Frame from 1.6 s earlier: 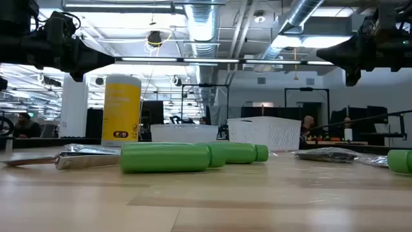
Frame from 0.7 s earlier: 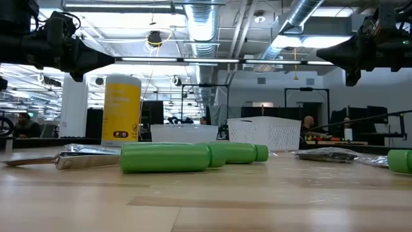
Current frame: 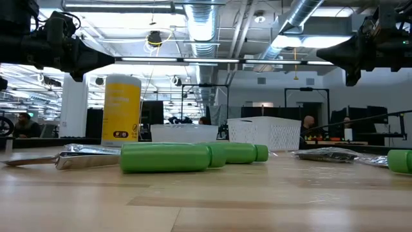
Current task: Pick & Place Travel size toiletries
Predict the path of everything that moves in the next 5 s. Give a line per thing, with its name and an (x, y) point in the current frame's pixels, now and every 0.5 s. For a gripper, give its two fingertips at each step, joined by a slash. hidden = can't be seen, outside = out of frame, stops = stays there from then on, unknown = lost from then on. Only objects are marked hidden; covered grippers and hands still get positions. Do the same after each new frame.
slim item in clear wrapper: (390, 162) (390, 162) (390, 162) (390, 162) (390, 162) (390, 162) (390, 162) (390, 162) (392, 140) (397, 86) (302, 88)
robot's right gripper: (317, 55)/(317, 55) (317, 53)/(317, 53) (322, 28)/(322, 28) (325, 7)/(325, 8) (355, 56)/(356, 70) outside outside outside outside outside (304, 77)/(304, 77)

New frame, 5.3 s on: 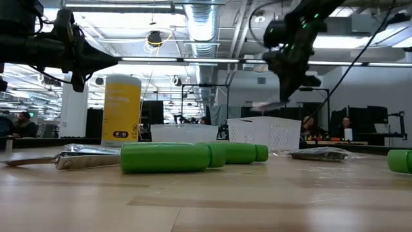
dark oblong item in plastic bag: (319, 154) (319, 154) (319, 154) (319, 154) (319, 154) (321, 154) (325, 153) (310, 132) (280, 107) (260, 92) hidden
robot's right gripper: (282, 102)/(282, 102) (271, 118)/(271, 118) (278, 103)/(285, 105) (317, 86)/(329, 91) (344, 131)/(356, 137) (367, 167)/(372, 165) (365, 163)/(365, 163) (341, 119)/(341, 119) (277, 64)/(277, 64) (266, 92)/(266, 92) (273, 124)/(274, 125)

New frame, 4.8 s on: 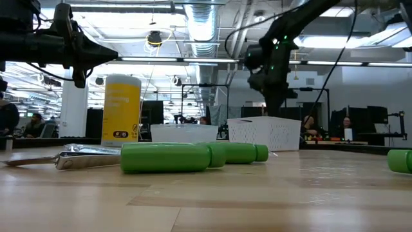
round compact in clear wrapper: (256, 153) (256, 153) (256, 153) (256, 153) (256, 153) (256, 153) hidden (251, 108) (258, 96) hidden hidden
robot's right gripper: (270, 117)/(270, 117) (268, 118)/(275, 120) (268, 67)/(275, 74) (276, 82)/(285, 89) (273, 140)/(281, 141) (267, 160)/(275, 159) (272, 159)/(272, 159) (263, 93)/(263, 93) (263, 78)/(263, 78) (266, 115)/(266, 115) (264, 118)/(270, 119)

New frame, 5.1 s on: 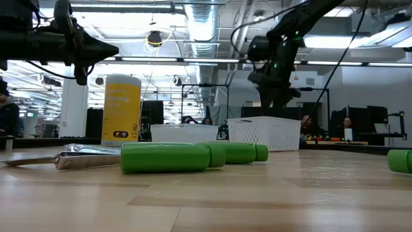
small shiny grooming item: hidden hidden hidden hidden hidden hidden hidden hidden hidden (120, 124) (165, 78)
robot's left gripper: (119, 51)/(119, 51) (119, 51)/(119, 51) (118, 40)/(118, 40) outside (154, 26)/(154, 25) (134, 92)/(139, 87) (106, 130)/(114, 131) (96, 149)/(104, 153) (103, 157)/(106, 158) (128, 128)/(128, 128) (173, 72)/(173, 71)
robot's right gripper: (263, 114)/(272, 117) (258, 26)/(263, 37) outside outside outside outside outside outside outside outside (344, 4)/(344, 4)

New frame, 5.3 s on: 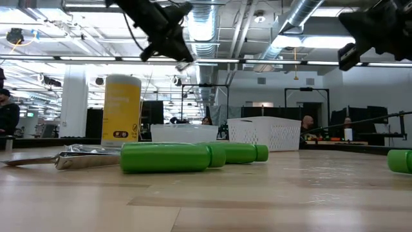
folding metal razor: (66, 160) (66, 160) (66, 160) (66, 160) (66, 160) (66, 160) (66, 160) (66, 160) (65, 158) (97, 108) (142, 86)
robot's left gripper: (191, 63)/(192, 63) (190, 105)/(191, 105) (191, 121)/(191, 121) (189, 121)/(196, 120) (174, 64)/(179, 56) (97, 73)/(82, 54) (102, 142)/(88, 138) (96, 170)/(81, 174) (84, 178)/(82, 179) (108, 117)/(108, 116) (177, 51)/(178, 51)
robot's right gripper: (339, 19)/(339, 19) (329, 36)/(329, 36) (329, 36)/(329, 36) (329, 36)/(329, 36) (328, 37)/(328, 37) (327, 40)/(327, 40) (327, 43)/(327, 43) (327, 46)/(327, 46) stops

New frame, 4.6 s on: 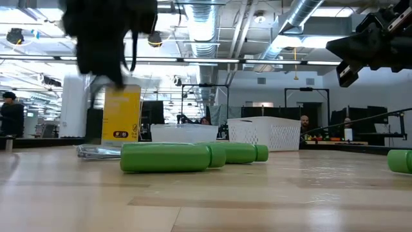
folding metal razor: (105, 95) (151, 84) (188, 81) (190, 102) (190, 121) hidden hidden hidden hidden hidden hidden
robot's left gripper: (123, 89)/(123, 88) (182, 52)/(183, 52) (193, 73)/(193, 73) (195, 95)/(195, 95) (194, 113)/(194, 113) (195, 124)/(198, 124) (201, 108)/(209, 105) (160, 65)/(168, 57) (131, 121)/(138, 121) (116, 142)/(129, 144) (117, 148)/(127, 143)

